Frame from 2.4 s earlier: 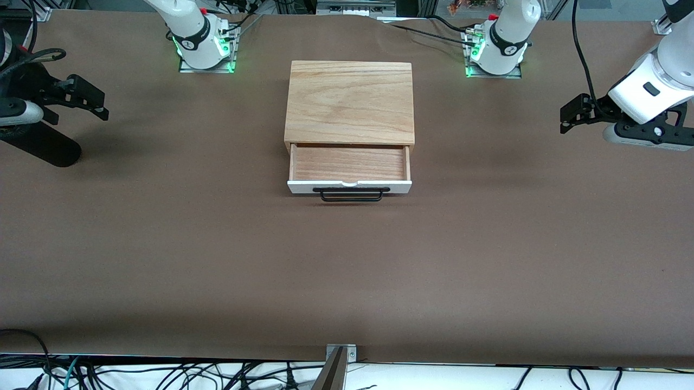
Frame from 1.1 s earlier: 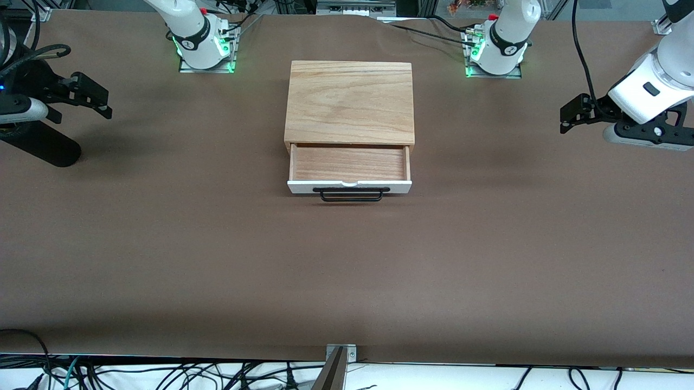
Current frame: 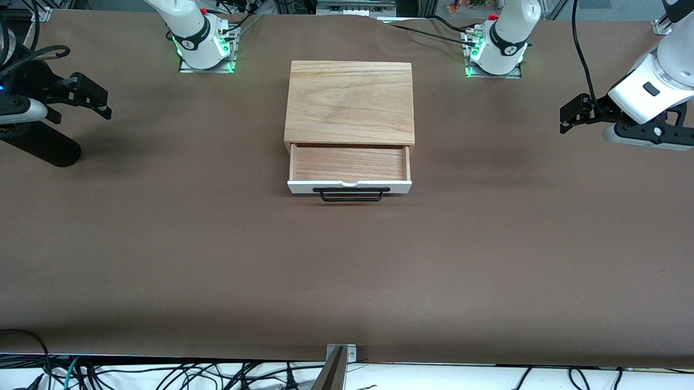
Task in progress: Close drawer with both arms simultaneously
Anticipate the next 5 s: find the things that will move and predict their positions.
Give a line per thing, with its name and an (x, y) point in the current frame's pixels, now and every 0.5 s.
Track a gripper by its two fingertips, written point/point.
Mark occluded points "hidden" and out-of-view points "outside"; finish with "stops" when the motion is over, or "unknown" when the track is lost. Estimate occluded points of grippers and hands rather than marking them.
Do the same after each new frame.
robot's left gripper: (563, 130)/(607, 135) (563, 130)/(607, 135) (561, 129)/(605, 135) (542, 137)/(581, 144) (534, 145)/(571, 153) (507, 158)/(536, 166) (469, 182)/(490, 186) (429, 191)/(439, 198) (393, 198)/(401, 204) (379, 189)/(386, 200) (375, 190)/(379, 197)
robot's right gripper: (62, 120)/(107, 115) (62, 120)/(107, 116) (62, 120)/(107, 116) (60, 121)/(106, 117) (55, 126)/(101, 123) (55, 133)/(100, 131) (116, 177)/(155, 172) (207, 194)/(231, 184) (251, 196)/(265, 183) (287, 195)/(292, 181) (315, 198)/(316, 185)

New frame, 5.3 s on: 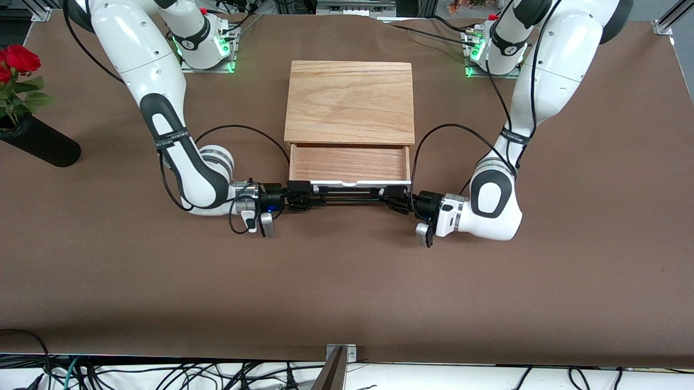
white-fronted wooden drawer: (349, 168) (348, 167) (348, 166) (348, 166) (348, 162) (348, 158) (348, 153) (348, 147) (348, 144) stops
robot's left gripper: (371, 191)/(373, 196) (371, 192)/(372, 195) (371, 192)/(372, 195) (371, 191)/(372, 194) (370, 185)/(371, 188) (369, 180)/(370, 182) (369, 175)/(369, 177) (369, 166)/(369, 168) (369, 157)/(370, 160) (369, 154)/(370, 156) (369, 155)/(371, 167)
robot's right gripper: (327, 200)/(329, 189) (333, 198)/(334, 192) (333, 197)/(334, 194) (333, 196)/(334, 193) (333, 189)/(333, 187) (333, 181)/(332, 179) (332, 175)/(332, 172) (334, 165)/(333, 164) (334, 158)/(334, 156) stops

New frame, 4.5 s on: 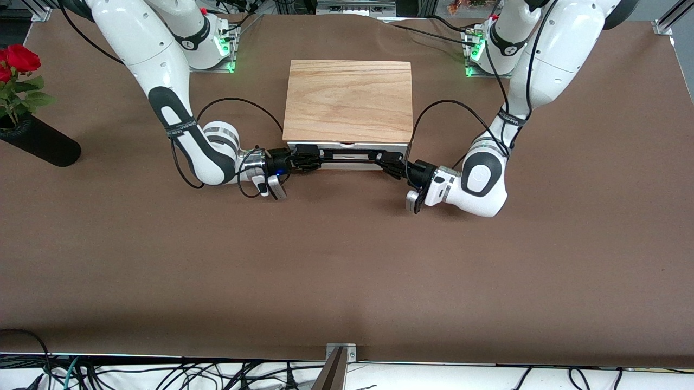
robot's left gripper: (369, 154)/(370, 156) (369, 155)/(371, 167) (383, 159)/(387, 179) (416, 185)/(423, 206) (446, 196)/(462, 218) (480, 192)/(504, 218) (529, 166)/(567, 184) (551, 156)/(595, 166) (568, 155)/(613, 159) (573, 150)/(617, 154) (573, 150)/(617, 154)
robot's right gripper: (335, 155)/(334, 153) (334, 159)/(334, 151) (331, 159)/(332, 151) (332, 163)/(334, 156) (295, 184)/(297, 174) (229, 185)/(239, 166) (136, 171)/(162, 148) (89, 154)/(126, 132) (70, 139)/(113, 126) (52, 134)/(96, 123) (49, 134)/(95, 124)

